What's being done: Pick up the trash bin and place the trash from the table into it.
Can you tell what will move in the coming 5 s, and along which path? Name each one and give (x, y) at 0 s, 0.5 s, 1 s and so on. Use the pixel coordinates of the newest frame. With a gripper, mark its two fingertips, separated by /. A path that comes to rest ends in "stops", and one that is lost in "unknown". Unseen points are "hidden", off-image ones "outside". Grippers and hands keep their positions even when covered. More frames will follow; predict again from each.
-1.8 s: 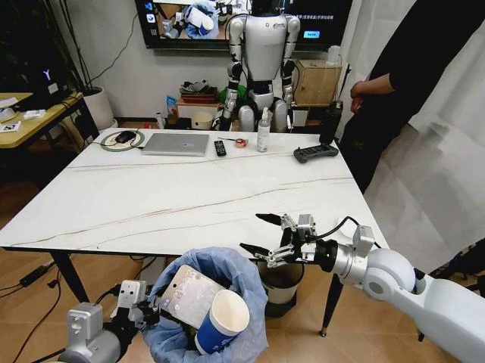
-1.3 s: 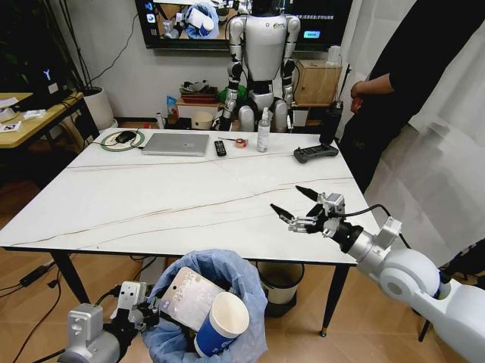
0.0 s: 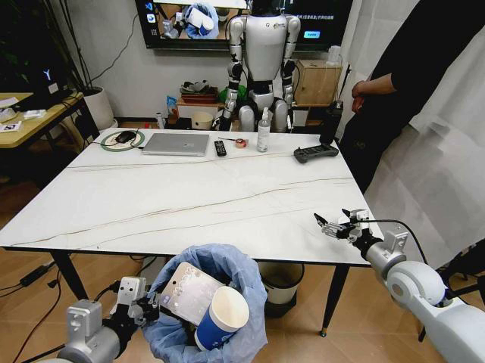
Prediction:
white plastic cup lid: (349, 225) (349, 225) (351, 223) (348, 221) (344, 220) (343, 219) (342, 219) (339, 216) (335, 209) (311, 197) (278, 185)
robot's right gripper: (342, 211)/(318, 216) (348, 221)/(324, 224) (351, 224)/(327, 226) (348, 224)/(324, 225) (342, 224)/(326, 225) (335, 225)/(331, 226) (333, 226)/(333, 226) (331, 223)/(331, 223) (330, 217)/(329, 217) (300, 200)/(299, 201) (269, 197)/(269, 197)

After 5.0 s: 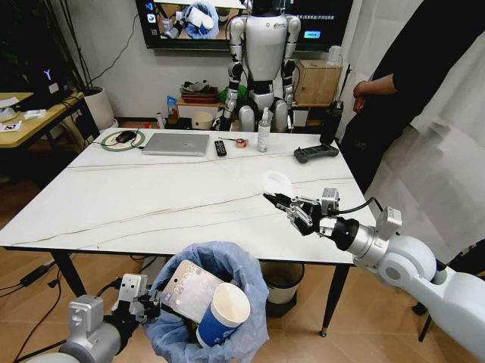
white plastic cup lid: (278, 185) (224, 186) (203, 205) (190, 230) (197, 245) (203, 253) (204, 249) (203, 249) (197, 255) (197, 258) (203, 264)
robot's right gripper: (269, 197)/(269, 197) (219, 200)/(219, 200) (197, 218)/(197, 218) (186, 247)/(186, 247) (192, 264)/(192, 264) (200, 271)/(200, 271) (200, 268)/(200, 268) (198, 258)/(198, 258) (197, 263)/(197, 264) (199, 257)/(195, 272) (204, 253)/(199, 280)

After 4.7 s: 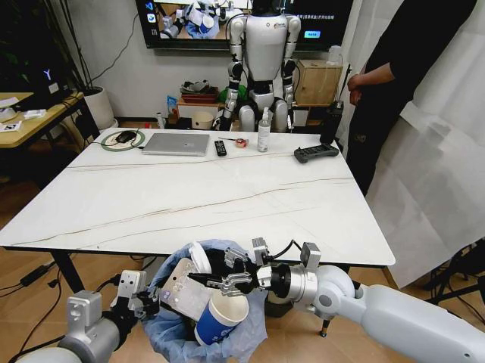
trash bin with blue liner: (204, 301) (204, 302) (203, 304) (203, 303) (204, 302) (204, 302) (202, 308) (200, 313) (199, 317) (202, 317) (204, 312)
white plastic cup lid: (199, 259) (206, 267) (213, 276) (217, 276) (220, 269) (218, 269) (216, 276) (215, 283) (214, 287) (216, 288) (220, 282)
blue and white paper cup: (221, 313) (221, 315) (220, 316) (221, 315) (223, 312) (223, 312) (220, 319) (218, 326) (217, 330) (219, 331) (222, 324)
pale pink plastic package: (192, 290) (190, 294) (189, 297) (190, 297) (191, 296) (191, 296) (188, 303) (186, 310) (184, 315) (187, 314) (191, 307)
robot's left gripper: (166, 278)/(166, 278) (165, 279)/(165, 280) (165, 279)/(165, 279) (166, 278)/(166, 278) (166, 278)/(166, 278) (166, 278)/(166, 278) (165, 284)/(165, 284) (161, 294)/(162, 294) (159, 298)/(159, 298) (164, 295)/(164, 295) (168, 287)/(168, 287)
robot's right gripper: (201, 254)/(196, 276) (208, 255)/(202, 282) (217, 255)/(205, 281) (214, 256)/(204, 286) (208, 247)/(200, 281) (209, 238)/(201, 273) (230, 212)/(217, 239) (269, 202)/(252, 222) (329, 201)/(309, 214) (382, 233)/(354, 245) (411, 257)/(378, 266)

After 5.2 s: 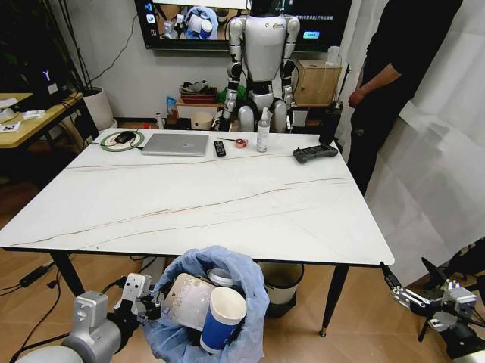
trash bin with blue liner: (205, 308) (206, 310) (208, 312) (208, 312) (208, 312) (206, 312) (205, 313) (200, 316) (197, 316) (195, 318) (195, 319)
white plastic cup lid: (221, 278) (222, 279) (223, 281) (222, 281) (222, 281) (221, 281) (218, 284) (212, 289) (208, 290) (206, 293) (205, 295)
blue and white paper cup: (223, 320) (224, 321) (225, 323) (225, 323) (225, 323) (225, 323) (222, 325) (217, 328) (214, 327) (213, 329) (213, 331)
pale pink plastic package: (192, 302) (192, 305) (192, 307) (192, 307) (192, 308) (192, 308) (190, 310) (185, 316) (182, 316) (181, 319) (181, 321)
robot's left gripper: (169, 284)/(170, 284) (170, 288)/(170, 288) (169, 288)/(170, 288) (166, 288)/(167, 288) (168, 290)/(168, 290) (168, 290)/(168, 290) (166, 293)/(167, 293) (161, 301)/(161, 301) (158, 304)/(158, 304) (157, 307)/(157, 307) (158, 309)/(158, 309)

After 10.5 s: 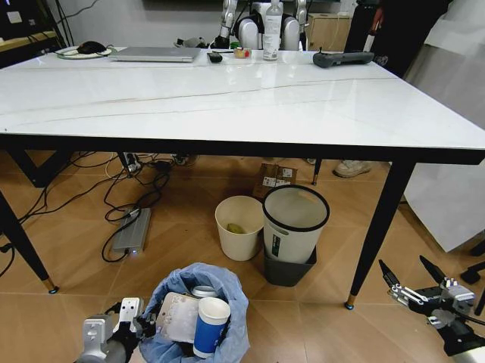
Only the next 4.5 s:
trash bin with blue liner: (194, 315) (194, 315) (193, 315) (192, 314) (183, 315) stops
white plastic cup lid: (205, 292) (205, 292) (204, 291) (202, 290) (192, 294) (188, 298) hidden hidden hidden hidden
blue and white paper cup: (211, 327) (211, 327) (211, 327) (210, 325) (199, 324) (194, 326) (194, 322) (194, 316) (194, 310) (194, 309)
pale pink plastic package: (180, 317) (180, 317) (180, 317) (178, 315) (169, 317) (166, 320) (167, 319) (170, 317) (173, 316) (174, 315)
robot's left gripper: (157, 307)/(157, 307) (157, 307)/(157, 307) (156, 306)/(157, 306) (156, 305)/(156, 305) (147, 306)/(147, 306) (142, 311)/(142, 311) (142, 313)/(143, 312) (135, 311)/(152, 309) (125, 312)/(157, 307) (117, 298)/(151, 294)

